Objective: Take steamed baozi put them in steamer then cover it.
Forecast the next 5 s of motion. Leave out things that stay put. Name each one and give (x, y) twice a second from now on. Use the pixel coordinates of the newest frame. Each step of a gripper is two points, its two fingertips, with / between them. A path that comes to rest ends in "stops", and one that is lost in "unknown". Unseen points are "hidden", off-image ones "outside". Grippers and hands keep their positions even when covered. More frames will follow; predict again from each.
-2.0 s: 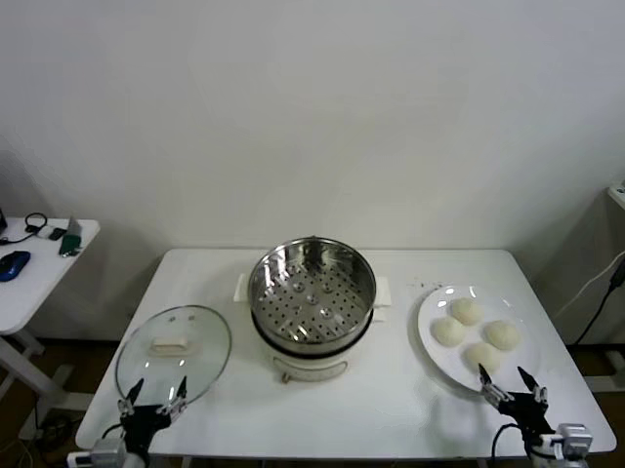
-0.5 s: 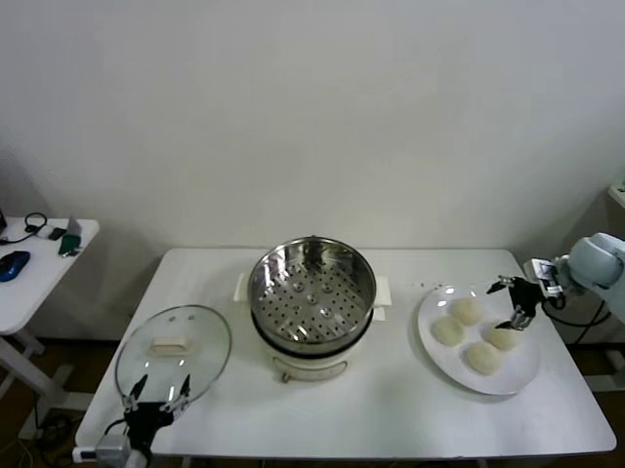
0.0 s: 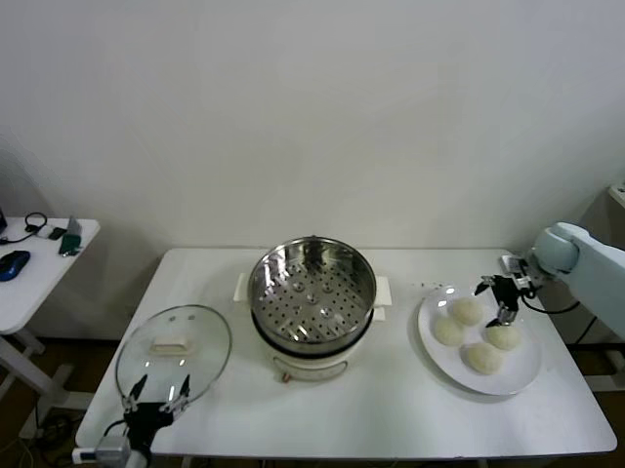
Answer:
white baozi: (466, 311) (466, 311) (466, 311) (463, 307) (440, 258) (381, 242) (329, 258) (313, 269) stops
robot's right gripper: (474, 296)/(486, 327) (465, 296)/(477, 326) (465, 298)/(476, 325) (463, 296)/(473, 322) (444, 249)/(458, 274) (358, 226)/(385, 246) (312, 257)/(342, 266) (302, 264)/(330, 272) (314, 241)/(347, 257) (422, 247)/(441, 278) (452, 298)/(464, 332)

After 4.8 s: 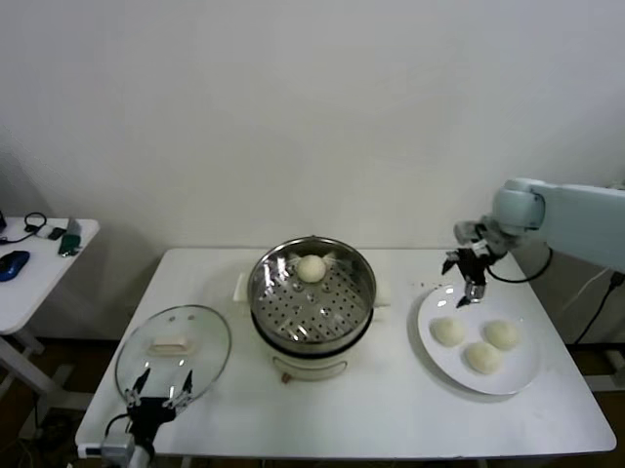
white baozi: (448, 331) (448, 331) (446, 331) (405, 294) (363, 256) (328, 256) (297, 282) (278, 297) stops
robot's right gripper: (448, 281)/(461, 314) (452, 310)/(462, 343) (448, 318)/(456, 345) (444, 301)/(451, 326) (380, 230)/(389, 257) (301, 258)/(312, 285) (279, 278)/(290, 304) (292, 268)/(307, 300) (415, 266)/(433, 300) (480, 321)/(496, 357) (487, 341)/(501, 377)

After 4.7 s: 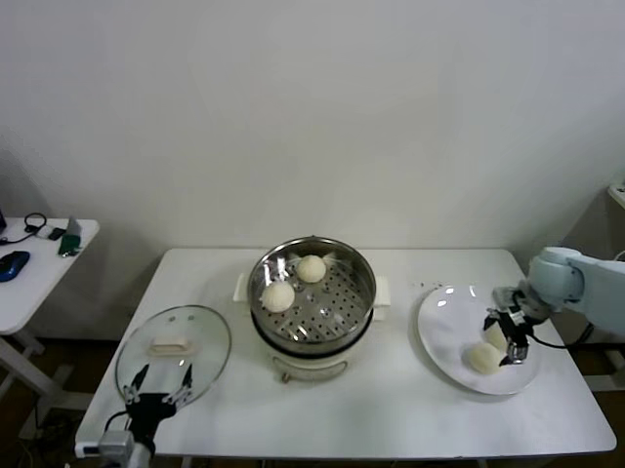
white baozi: (484, 358) (476, 340) (469, 322) (429, 295) (351, 273) (314, 323) stops
robot's right gripper: (487, 332)/(502, 368) (484, 344)/(497, 378) (478, 339)/(489, 367) (421, 256)/(439, 282) (332, 268)/(362, 284) (303, 316)/(334, 324) (303, 313)/(341, 322) (401, 245)/(432, 271) (498, 279)/(517, 313) (513, 313)/(528, 347) (502, 319)/(513, 350)

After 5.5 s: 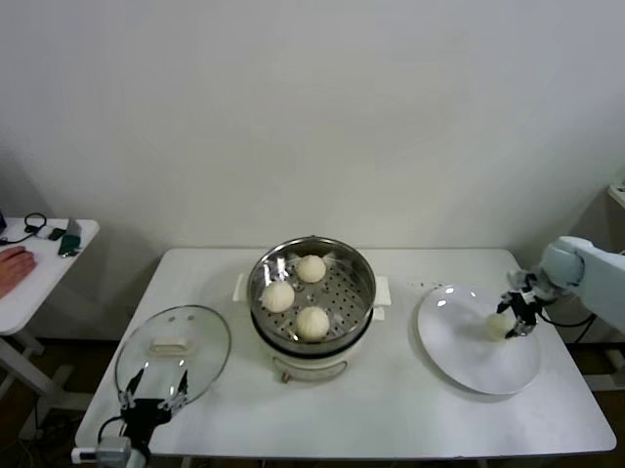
white baozi: (500, 327) (440, 244) (353, 254) (342, 283) (339, 294) stops
robot's left gripper: (142, 372)/(185, 373) (145, 366)/(187, 368) (139, 362)/(181, 363) (138, 363)/(181, 364) (138, 363)/(180, 363) (138, 361)/(181, 361) (135, 354)/(178, 354) (131, 344)/(174, 343) (122, 331)/(168, 334) (96, 327)/(139, 339) (131, 338)/(153, 355)
robot's right gripper: (499, 316)/(508, 340) (441, 234)/(450, 259) (355, 241)/(366, 267) (343, 272)/(355, 296) (335, 276)/(350, 306) (340, 238)/(352, 272) (375, 176)/(362, 208) (447, 182)/(417, 201) (509, 266)/(473, 274) (518, 346)/(479, 347) (508, 360)/(468, 359)

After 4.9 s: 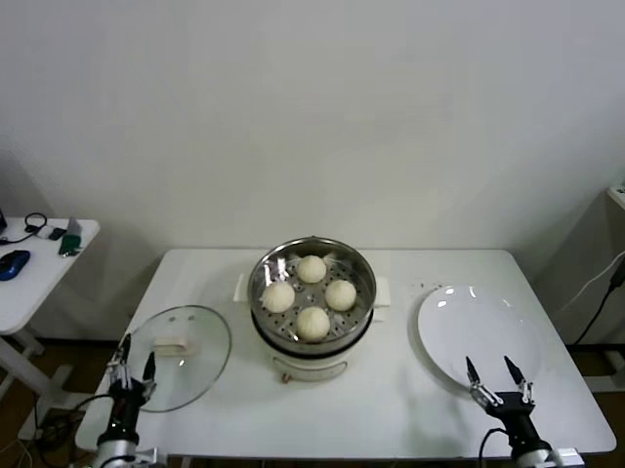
glass lid with white handle: (174, 358) (174, 358) (174, 358) (171, 356) (166, 350) (158, 317) (164, 265) (236, 253) (301, 268) (322, 278) (314, 284)
robot's left gripper: (124, 335)/(150, 351) (147, 341)/(162, 360) (156, 324)/(167, 343) (162, 329)/(168, 341) (161, 331)/(162, 333) (147, 304)/(148, 305) (134, 240)/(136, 242) (212, 221)/(213, 224) (291, 237)/(291, 240) (316, 247)/(316, 250) (304, 257)/(305, 259)
robot's right gripper: (509, 358)/(470, 357) (506, 365)/(467, 364) (506, 371)/(466, 370) (504, 373)/(464, 372) (502, 374)/(462, 372) (504, 368)/(464, 368) (504, 362)/(463, 362) (503, 357)/(463, 357) (501, 351)/(461, 351) (499, 348)/(460, 349) (498, 347)/(457, 348)

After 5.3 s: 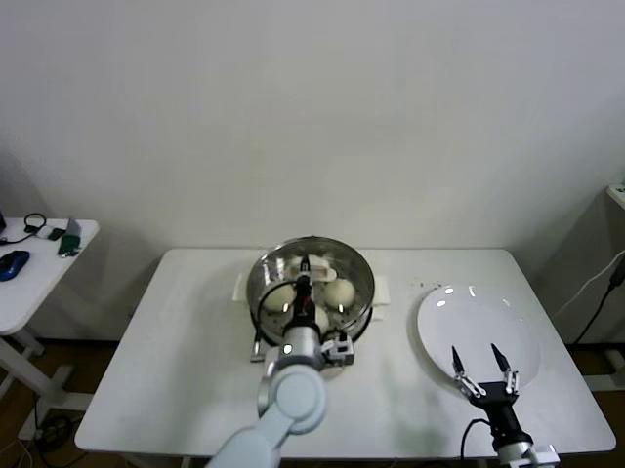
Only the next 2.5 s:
robot's left gripper: (301, 258)/(301, 260) (300, 260)/(301, 269) (298, 251)/(302, 276) (286, 250)/(306, 280) (215, 292)/(253, 310) (166, 318)/(208, 322)
robot's right gripper: (496, 346)/(456, 348) (494, 344)/(453, 346) (492, 341)/(452, 344) (497, 338)/(457, 338) (506, 342)/(465, 338) (510, 347)/(469, 342)

